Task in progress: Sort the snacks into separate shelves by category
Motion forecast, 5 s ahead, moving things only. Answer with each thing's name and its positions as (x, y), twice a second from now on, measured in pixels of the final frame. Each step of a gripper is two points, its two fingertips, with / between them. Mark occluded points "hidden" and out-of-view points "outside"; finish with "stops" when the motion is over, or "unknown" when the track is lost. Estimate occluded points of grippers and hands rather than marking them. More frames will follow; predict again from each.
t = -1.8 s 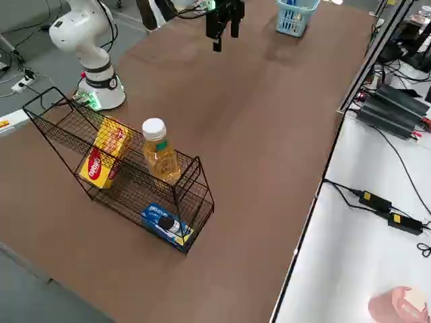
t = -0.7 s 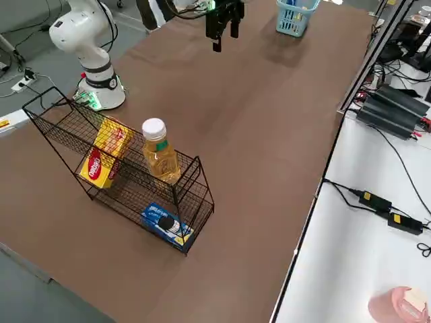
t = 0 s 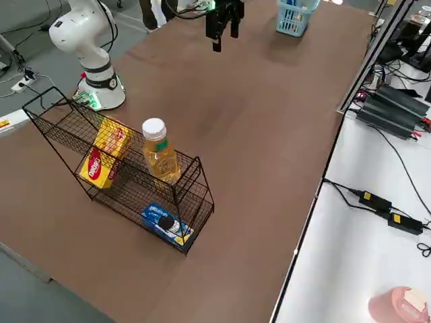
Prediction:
blue Oreo box: (290, 8) (290, 8) (290, 8) (290, 8) (290, 8) (290, 5) (284, 11) (267, 39) (250, 67) (247, 68) (244, 69)
robot's left gripper: outside outside (289, 2)/outside (290, 1)/outside outside outside outside (261, 21)/(263, 18) (249, 55)/(252, 51) (248, 57)/(251, 53) (243, 57)/(246, 53)

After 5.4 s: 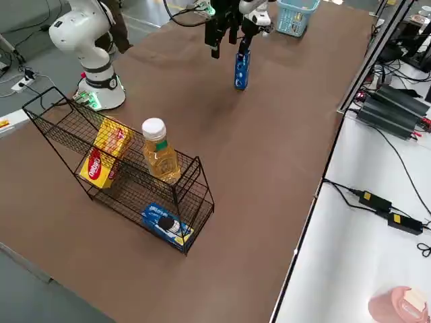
robot's left gripper: (242, 57)/(244, 53) (241, 57)/(245, 51) (244, 50)/(248, 44) (275, 19)/(274, 13) (313, 1)/outside outside outside (308, 2)/outside (303, 6)/(293, 2) (303, 10)/(293, 7) (302, 14)/(292, 11)
robot's right gripper: (216, 57)/(232, 44) (217, 56)/(232, 43) (218, 56)/(233, 42) (220, 54)/(233, 40) (224, 48)/(231, 34) (236, 34)/(237, 20) (237, 32)/(241, 16) (236, 25)/(249, 12) stops

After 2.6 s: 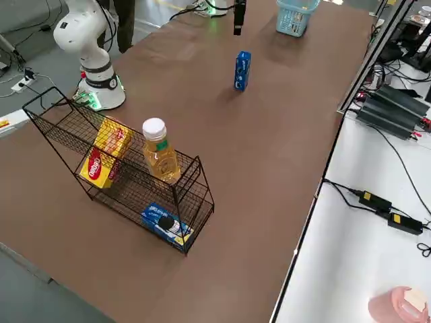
robot's left gripper: outside outside (308, 3)/outside (303, 6)/(293, 2) (303, 11)/(293, 8) (302, 14)/(292, 11) (302, 15)/(293, 12) (303, 15)/(293, 12) (302, 19)/(293, 17) (300, 20)/(296, 19) (301, 17)/(298, 17)
robot's right gripper: (237, 34)/(237, 19) (236, 30)/(243, 15) (236, 25)/(249, 12) (236, 25)/(249, 12) (236, 24)/(250, 12) (236, 24)/(251, 12) (236, 24)/(253, 12) (237, 24)/(254, 13) (237, 24)/(254, 13) (237, 23)/(255, 13) (239, 16)/(260, 9)

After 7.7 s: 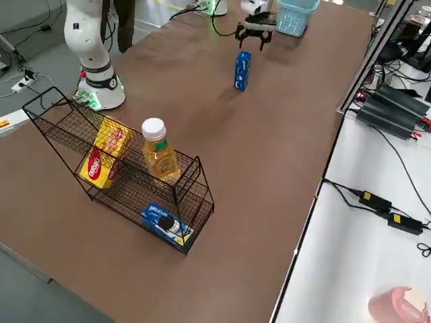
blue Oreo box: (242, 71) (242, 71) (242, 71) (242, 71) (242, 71) (242, 71) (242, 71) (242, 71) (236, 73) (229, 75) (220, 80)
robot's right gripper: (240, 48)/(260, 50) (241, 51)/(260, 53) (238, 54)/(257, 56) (234, 55)/(253, 56) (233, 58)/(252, 60) (235, 59)/(253, 60) (235, 61)/(252, 62) (238, 65)/(249, 65) (238, 65)/(249, 65) (234, 65)/(242, 65) (225, 75)/(230, 73)

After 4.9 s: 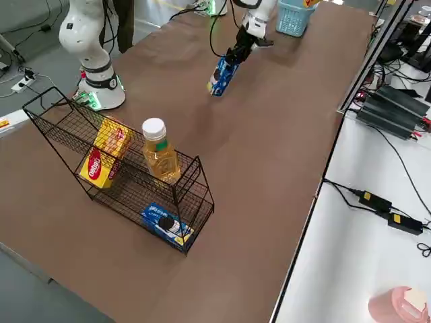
blue Oreo box: (223, 76) (210, 95) (202, 116) (193, 136) (182, 154) (171, 169) (160, 176) (150, 180) (147, 184) (147, 187) (146, 190)
yellow wafer box: (310, 0) (301, 7) (283, 28) (268, 49) (257, 65) (249, 77) stops
robot's left gripper: outside (303, 2)/(299, 0) (282, 33)/(278, 31) (264, 53)/(260, 51) (254, 65)/(250, 63) (252, 71)/(248, 70) (250, 76)/(245, 74) (257, 73)/(244, 70) (289, 45)/(271, 44) (319, 17)/(301, 16) outside
robot's right gripper: (227, 71)/(233, 69) (219, 92)/(222, 89) (218, 107)/(217, 105) (211, 138)/(209, 135) (203, 154)/(200, 152) (191, 158)/(189, 156) (178, 165)/(177, 163) (168, 168)/(168, 165) (164, 176)/(164, 173) (166, 175)/(166, 169) (172, 169)/(175, 165)

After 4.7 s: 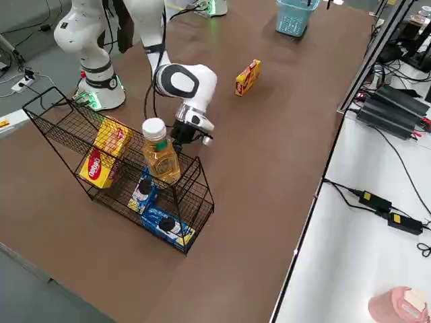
robot's left gripper: (326, 6)/(309, 4) outside outside outside outside stops
robot's right gripper: (167, 174)/(168, 169) (175, 167)/(178, 162) (196, 145)/(207, 137) (212, 122)/(227, 112) (224, 106)/(235, 94) (232, 100)/(235, 84) (248, 96)/(242, 80) (248, 97)/(240, 82) (249, 88)/(237, 75) (250, 87)/(236, 76) (248, 93)/(234, 83)

